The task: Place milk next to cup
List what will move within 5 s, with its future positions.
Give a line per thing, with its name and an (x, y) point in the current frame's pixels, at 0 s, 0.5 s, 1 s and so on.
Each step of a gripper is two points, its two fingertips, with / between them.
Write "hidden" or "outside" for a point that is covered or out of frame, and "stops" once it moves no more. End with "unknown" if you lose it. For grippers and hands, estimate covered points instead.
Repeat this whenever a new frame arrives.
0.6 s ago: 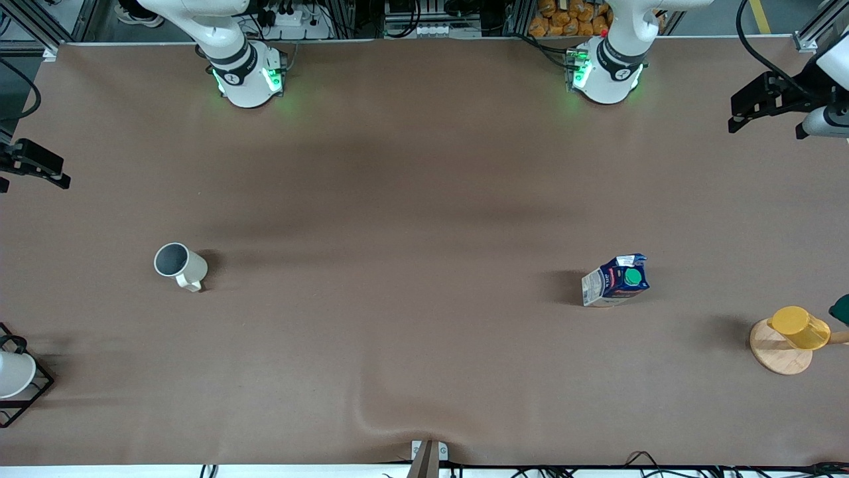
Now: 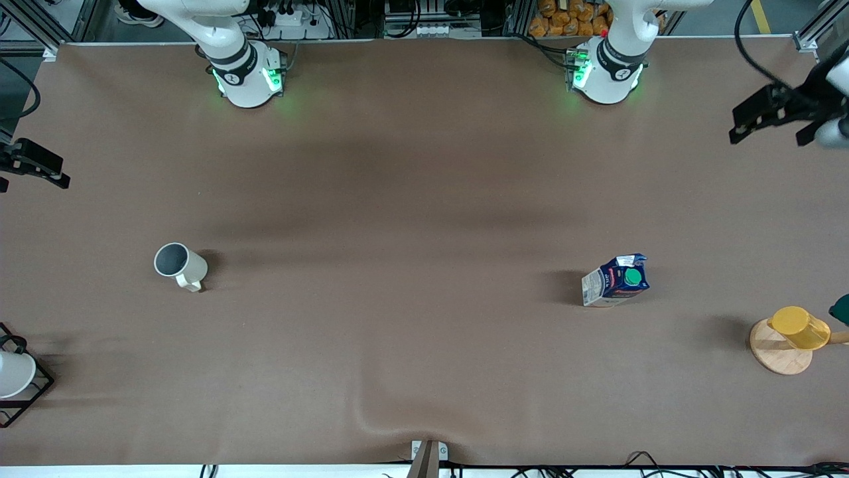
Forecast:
grey mug: (180, 266) (180, 266) (180, 266) (180, 266) (181, 266) (183, 269) (219, 266) (258, 263) (309, 260) (374, 261) (413, 266)
robot's left gripper: (731, 141)/(792, 142) (683, 219)/(734, 221) (632, 259)/(677, 262) (633, 263)/(677, 266) (624, 261)/(668, 265) (627, 263)/(672, 267) (615, 269)/(658, 273) (609, 270)/(650, 274) (615, 276)/(635, 278) (618, 277)/(632, 278) (620, 284)/(634, 285)
robot's right gripper: (8, 187)/(66, 183) (9, 187)/(66, 184) (39, 224)/(88, 220) (90, 252)/(130, 249) (129, 259)/(159, 258) (151, 262)/(156, 261) (153, 262)/(154, 262) (191, 255)/(192, 255) (287, 241)/(288, 241) (360, 244)/(361, 245) (402, 249)/(403, 250)

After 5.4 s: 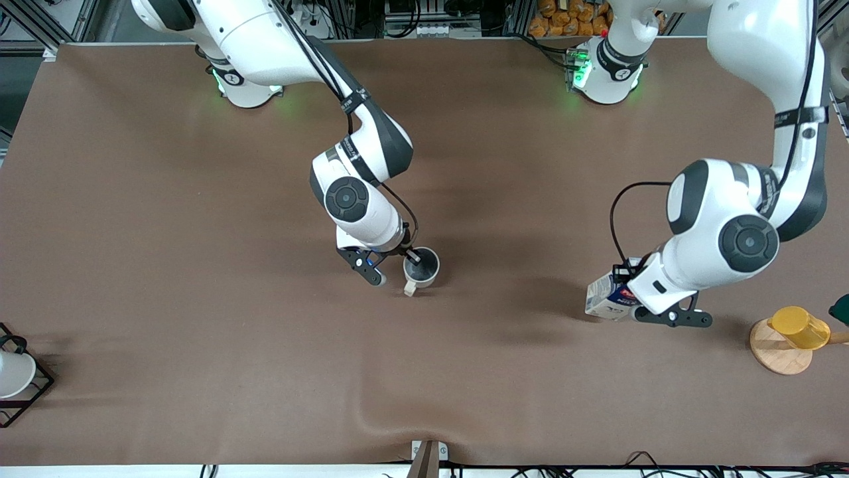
blue and white milk carton: (618, 292) (580, 264) (519, 233) (450, 206) (438, 212) (428, 218) (422, 222) stops
robot's left gripper: (622, 282)/(637, 284) (583, 251)/(598, 252) (520, 220)/(535, 220) (446, 193)/(460, 193) (417, 199)/(430, 198) (416, 208)/(429, 206) (416, 215)/(428, 213) (413, 217)/(431, 214) (393, 214)/(432, 210) (461, 240)/(507, 227) (601, 279)/(645, 260)
robot's right gripper: (408, 251)/(410, 253) (391, 242)/(413, 261) (281, 250)/(316, 272) (218, 265)/(261, 278) (118, 273)/(162, 276) (46, 226)/(94, 227) (42, 185)/(91, 185) (39, 183)/(88, 182) (27, 190)/(79, 188) stops

